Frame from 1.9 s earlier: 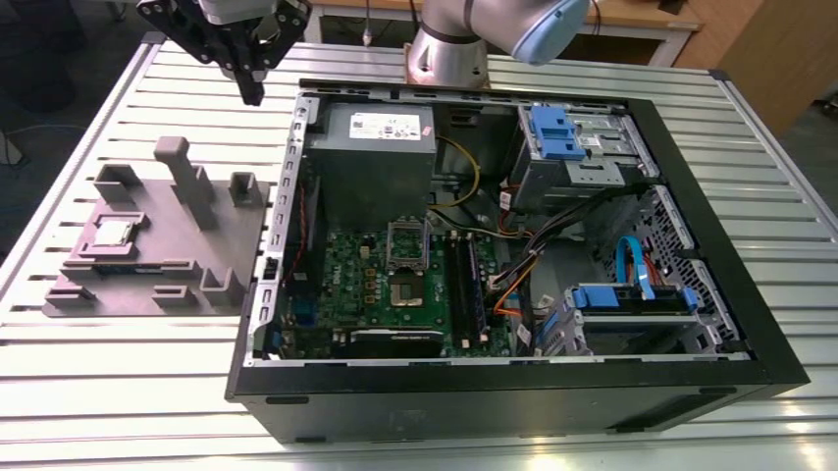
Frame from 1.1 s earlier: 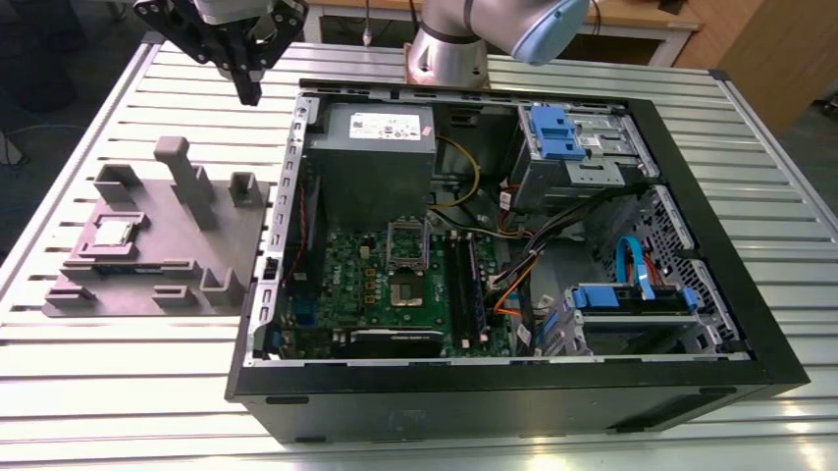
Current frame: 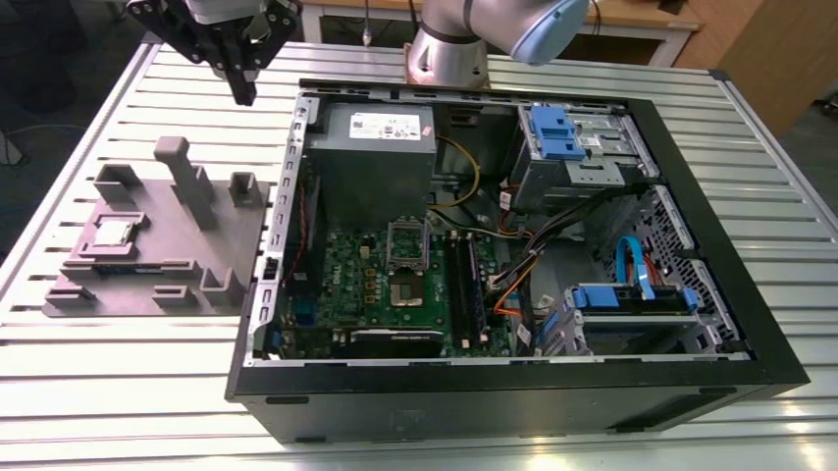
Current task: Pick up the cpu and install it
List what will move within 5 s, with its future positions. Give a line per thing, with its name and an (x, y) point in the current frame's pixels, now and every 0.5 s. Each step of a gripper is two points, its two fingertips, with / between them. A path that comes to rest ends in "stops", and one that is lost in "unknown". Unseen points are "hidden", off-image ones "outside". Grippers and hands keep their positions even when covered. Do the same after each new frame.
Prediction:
gripper: (248, 105)/(247, 105) (244, 105)/(244, 104) (243, 105)/(242, 105) (241, 105)/(240, 105) (235, 106)/(234, 105) (230, 106)/(230, 106) (229, 106)/(229, 106) (227, 106)/(226, 106) (225, 106)/(224, 106) stops

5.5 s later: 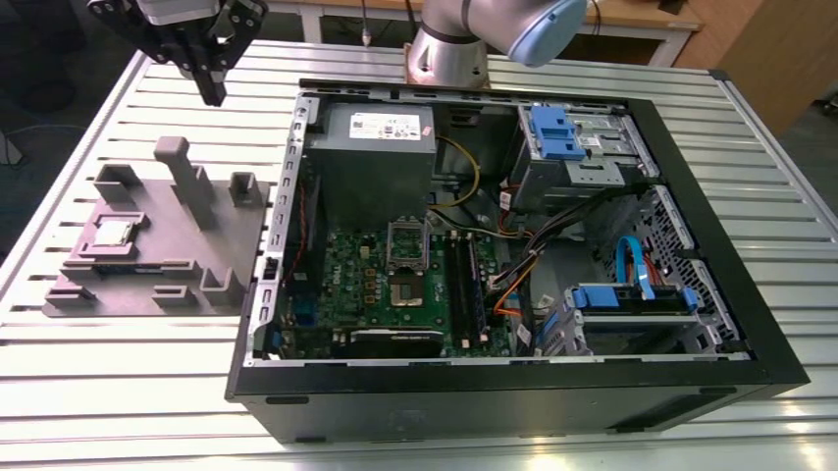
gripper: (218, 106)/(217, 106) (215, 106)/(215, 106) (211, 105)/(210, 105) (207, 105)/(207, 105) (203, 105)/(203, 105) (199, 105)/(199, 105) (197, 106)/(196, 106) (195, 109)/(194, 109) (187, 109)/(186, 109) (176, 109)/(176, 109) (166, 109)/(166, 109)

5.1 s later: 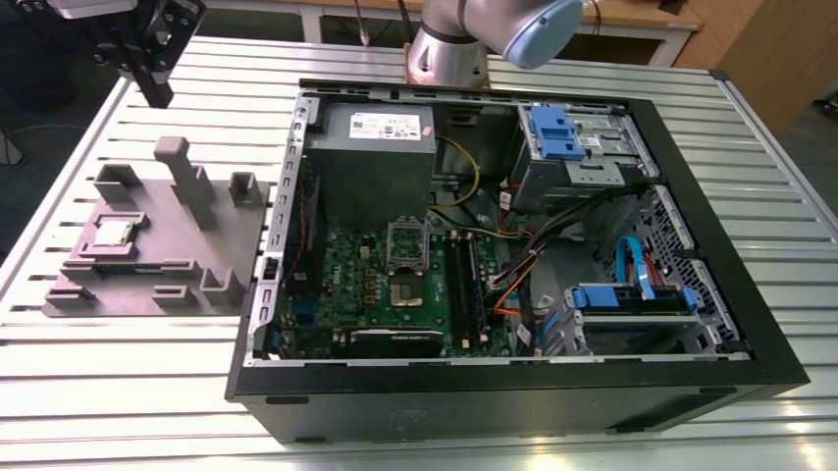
gripper: (165, 109)/(164, 109) (152, 109)/(152, 109) (139, 109)/(139, 109) (131, 109)/(131, 109) (130, 109)/(129, 109) (128, 109)/(128, 109) (127, 109)/(126, 109) (125, 109)/(124, 108) (122, 108)/(121, 108) stops

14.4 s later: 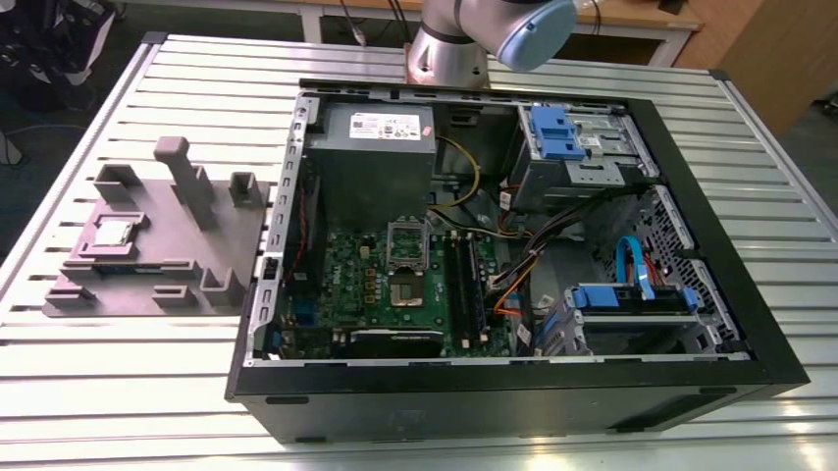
gripper: (86, 111)/(86, 111) (87, 113)/(86, 113) (84, 114)/(83, 114) (80, 114)/(79, 114) (74, 114)/(74, 114) (70, 114)/(69, 114) (65, 114)/(65, 114) (58, 114)/(57, 114) (52, 113)/(51, 113) stops

